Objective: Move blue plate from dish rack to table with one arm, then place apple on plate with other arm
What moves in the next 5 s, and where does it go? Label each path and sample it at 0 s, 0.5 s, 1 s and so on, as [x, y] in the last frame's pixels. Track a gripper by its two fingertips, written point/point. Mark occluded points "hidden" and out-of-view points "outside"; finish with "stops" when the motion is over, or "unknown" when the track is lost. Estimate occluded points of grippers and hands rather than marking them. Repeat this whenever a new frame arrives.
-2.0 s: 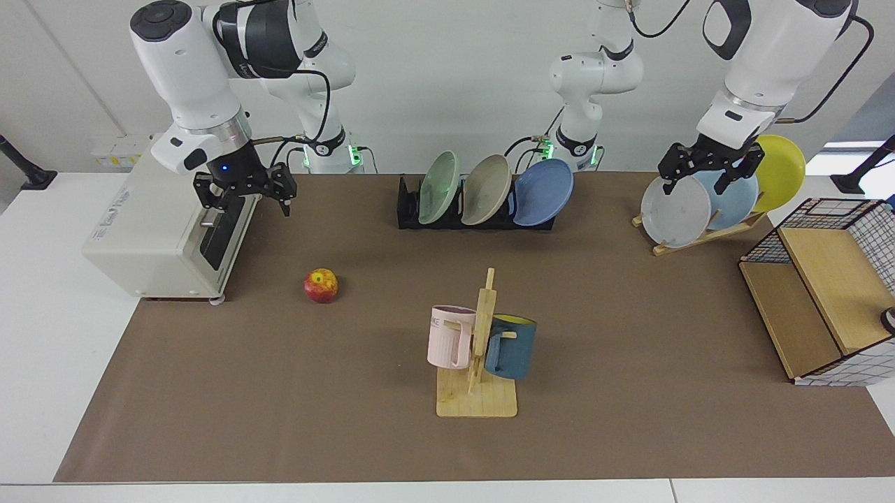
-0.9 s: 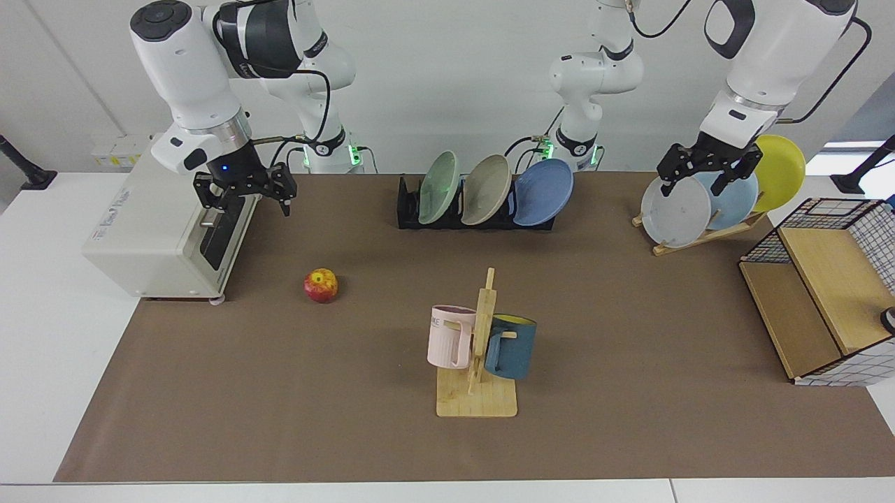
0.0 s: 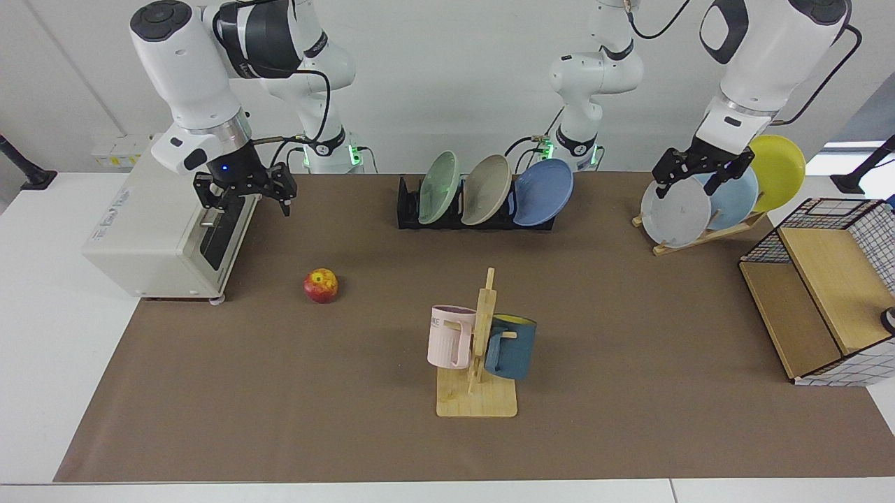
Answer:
blue plate: [541, 193] [541, 193] [541, 193] [541, 193] [541, 193] [541, 193] [540, 194] [551, 189] [578, 211] [552, 246] [501, 264]
red-yellow apple: [320, 285] [320, 285] [320, 285] [320, 285] [320, 285] [320, 285] [320, 285] [320, 285] [318, 285] [314, 276] [303, 260]
robot's left gripper: [660, 197]/[705, 194] [583, 171]/[626, 162] [573, 171]/[611, 156] [560, 183]/[596, 168] [555, 193]/[590, 180] [562, 197]/[580, 191] [569, 195]/[576, 192] [577, 177]/[580, 176] [629, 183]/[632, 182] [600, 240]/[603, 239] [529, 266]/[531, 266]
robot's right gripper: [237, 220]/[286, 214] [237, 220]/[286, 214] [237, 220]/[286, 214] [237, 220]/[286, 214] [236, 220]/[285, 214] [245, 225]/[294, 218] [286, 276]/[328, 272] [296, 296]/[335, 295] [301, 296]/[338, 295] [303, 287]/[333, 284] [291, 266]/[324, 263]

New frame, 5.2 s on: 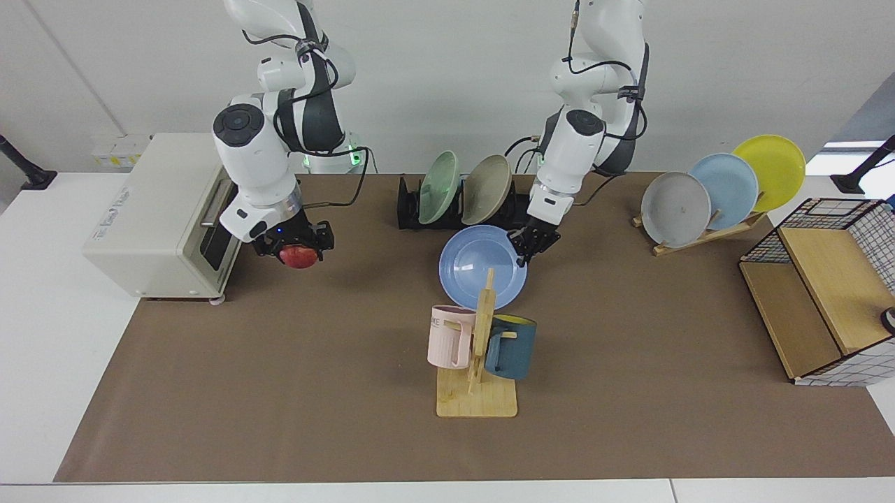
red-yellow apple: [298, 253] [294, 240] [295, 240] [296, 240] [299, 239] [385, 227] [450, 232] [466, 245] [466, 254] stops
robot's left gripper: [520, 266]/[522, 266] [503, 262]/[506, 261] [502, 263]/[526, 262] [550, 243]/[590, 238] [627, 206]/[673, 205] [666, 184]/[714, 186] [664, 196]/[714, 197] stops
robot's right gripper: [287, 262]/[321, 259] [283, 250]/[318, 247] [284, 250]/[318, 247] [284, 250]/[318, 247] [287, 250]/[322, 246] [365, 236]/[397, 234] [441, 238]/[471, 237] [451, 259]/[479, 259] [449, 259]/[485, 259] [375, 250]/[417, 250] [263, 260]/[308, 254]

